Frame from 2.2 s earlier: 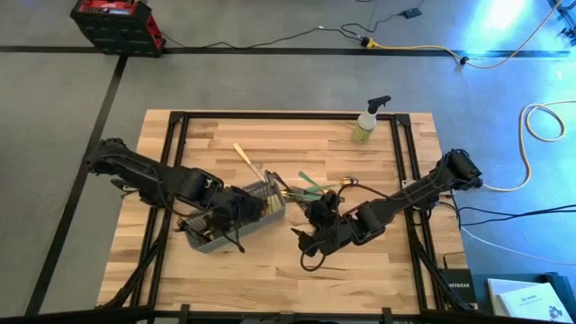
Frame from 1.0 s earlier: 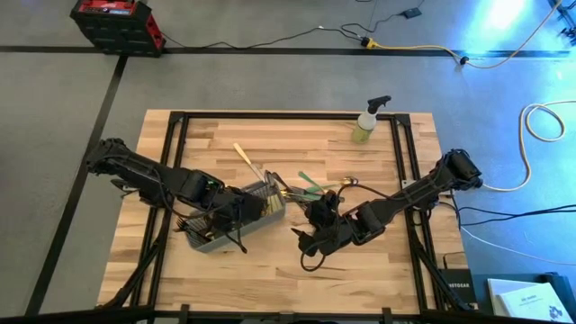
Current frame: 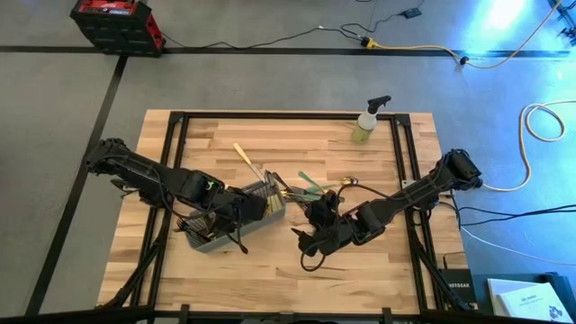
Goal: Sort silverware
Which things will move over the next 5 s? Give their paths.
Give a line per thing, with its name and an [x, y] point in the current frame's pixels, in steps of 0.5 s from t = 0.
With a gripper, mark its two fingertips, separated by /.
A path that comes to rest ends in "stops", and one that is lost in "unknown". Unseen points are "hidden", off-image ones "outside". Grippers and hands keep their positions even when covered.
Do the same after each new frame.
robot's left gripper: [259, 201]/[251, 197] [260, 198]/[251, 195] [260, 193]/[252, 191] [230, 170]/[225, 178] [219, 178]/[212, 190] [222, 178]/[216, 190] [215, 173]/[211, 186] [218, 162]/[216, 174] stops
robot's right gripper: [292, 228]/[305, 206] [292, 228]/[305, 206] [292, 229]/[305, 207] [298, 228]/[310, 207] [305, 211]/[319, 191] [306, 211]/[317, 190] [310, 197]/[321, 177] [329, 199]/[330, 179] [332, 201]/[331, 184] [334, 196]/[333, 184] [328, 195]/[328, 192]

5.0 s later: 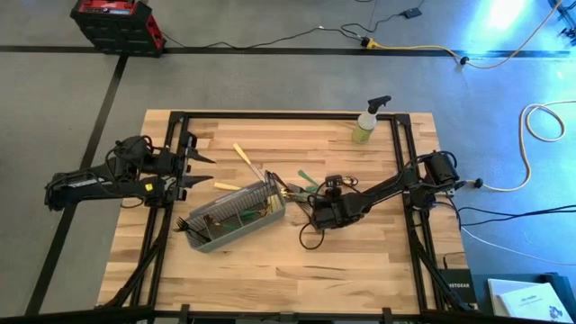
green-handled gold spoon: [318, 186] [315, 191] [305, 192] [294, 193] [286, 193] [282, 191] [280, 190] [280, 190] [279, 190] [278, 190] [259, 201]
robot's left gripper: [217, 164]/[215, 177] [217, 164]/[215, 177] [217, 166]/[215, 179] [216, 174]/[214, 186] [231, 184]/[232, 191] [266, 196]/[267, 200] [284, 193]/[285, 196] [291, 190]/[291, 193] [291, 192]/[291, 192] [288, 190]/[288, 190] [263, 200]/[263, 200]
robot's right gripper: [328, 195]/[328, 192] [326, 201]/[326, 201] [328, 211]/[328, 211] [310, 213]/[310, 213] [300, 203]/[300, 203] [298, 199]/[298, 199] [298, 200]/[298, 200] [297, 200]/[297, 200] [298, 201]/[298, 201] [298, 211]/[298, 211] [294, 236]/[294, 236]

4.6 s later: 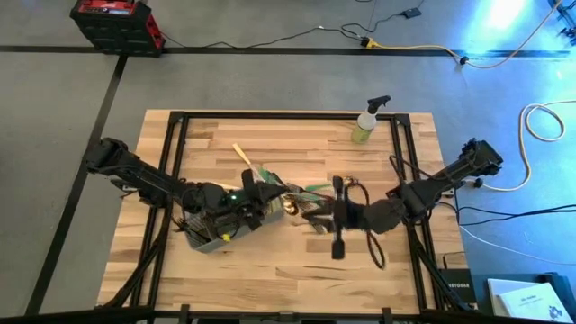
green-handled gold spoon: [277, 190] [255, 204] [232, 219] [212, 234] [212, 235] [219, 230] [226, 229] [232, 229] [233, 229] [233, 229] [238, 233]
robot's left gripper: [285, 191]/[285, 191] [257, 202]/[257, 202] [232, 230]/[232, 230] [210, 244]/[210, 244] [211, 243]/[211, 243] [221, 243]/[221, 243] [230, 242]/[230, 242] [229, 243]/[229, 243] [230, 243]/[230, 243] [232, 242]/[231, 242] [239, 236]/[229, 241]
robot's right gripper: [300, 216]/[300, 216] [290, 235]/[290, 235] [260, 216]/[260, 216] [257, 237]/[256, 237] [241, 219]/[234, 213] [234, 219]/[225, 221] [242, 232]/[232, 235] [237, 235]/[227, 240] [230, 231]/[226, 233] [231, 231]/[231, 231] [231, 235]/[231, 235]

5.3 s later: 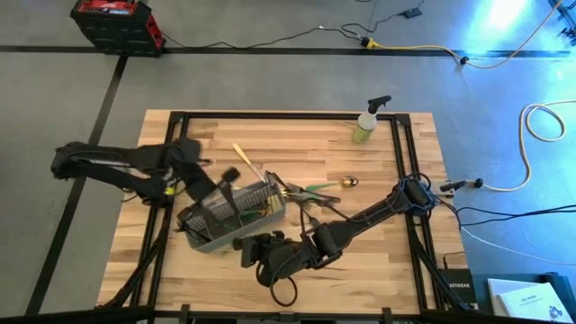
gray cutlery basket: [234, 216] [234, 216] [234, 216] [234, 216] [234, 216] [234, 216] [234, 216] [236, 218] [240, 220] [248, 222] [253, 223]
green-handled gold spoon: [245, 238] [245, 225] [233, 223] [228, 223] [226, 224] [226, 225] [227, 225] [229, 225] [232, 225] [237, 228] [242, 230]
black fork: [193, 231] [193, 231] [193, 231] [193, 231] [193, 231] [193, 231] [193, 231] [197, 233] [202, 236] [211, 239] [216, 241]
robot's left gripper: [237, 215]/[224, 226] [205, 149]/[205, 166] [210, 145]/[212, 159] [212, 156]/[211, 169] [194, 171]/[193, 184] [171, 195]/[171, 207] [171, 208]/[170, 219] [180, 216]/[179, 225] [193, 220]/[192, 230] [209, 222]/[207, 232] [216, 222]/[215, 232]
robot's right gripper: [234, 241]/[234, 241] [234, 213]/[234, 213] [232, 197]/[232, 197] [235, 205]/[235, 205] [235, 205]/[235, 205] [235, 205]/[235, 205] [235, 206]/[235, 206] [234, 199]/[234, 199] [240, 198]/[240, 198] [245, 204]/[245, 204] [249, 208]/[249, 208]

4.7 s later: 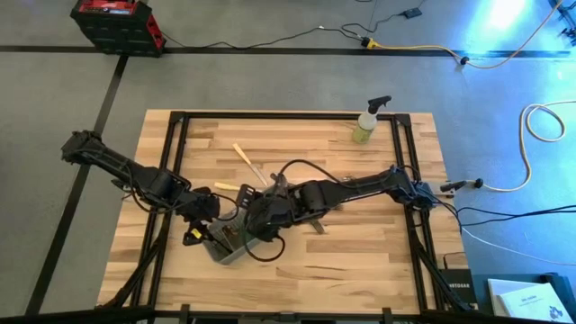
gray cutlery basket: [251, 222] [255, 223] [256, 223] [256, 224] [256, 224] [257, 224] [257, 224] [260, 223] stops
green-handled gold spoon: [239, 229] [243, 230] [244, 230] [245, 230] [246, 230] [246, 231] [247, 231] [250, 230] stops
green-handled fork: [305, 212] [307, 212] [307, 212] [307, 212] [308, 212] [308, 212] [308, 212] [309, 213] [311, 214] [313, 216] [315, 220]
robot's left gripper: [212, 222]/[211, 232] [216, 222]/[214, 232] [215, 222]/[214, 232] [215, 222]/[213, 233] [214, 221]/[211, 231] [206, 179]/[206, 191] [248, 188]/[242, 199] [258, 201]/[248, 204] [266, 195]/[256, 196] [236, 174]/[232, 187] [217, 181]/[215, 194]
robot's right gripper: [248, 204]/[248, 204] [252, 215]/[252, 215] [255, 214]/[255, 214] [256, 213]/[252, 211] [249, 217]/[243, 214] [263, 225]/[258, 220] [297, 240]/[296, 233] [315, 258]/[313, 251] [310, 251]/[309, 245] [274, 239]/[274, 238] [262, 229]/[262, 229]

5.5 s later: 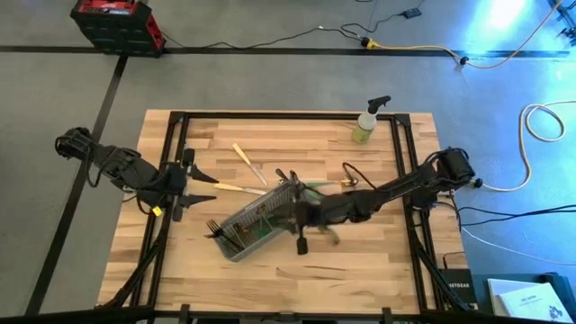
green-handled fork: [317, 223] [297, 218] [279, 216] hidden hidden hidden hidden [264, 226] stops
robot's right gripper: [266, 220]/[266, 218] [261, 230]/[262, 214] [262, 218]/[263, 206] [262, 217]/[264, 205] [263, 210]/[265, 199] [256, 216]/[258, 204] [256, 218]/[257, 212] [252, 221]/[252, 221] [244, 228]/[244, 228] [252, 245]/[250, 238] [300, 220]/[300, 212]

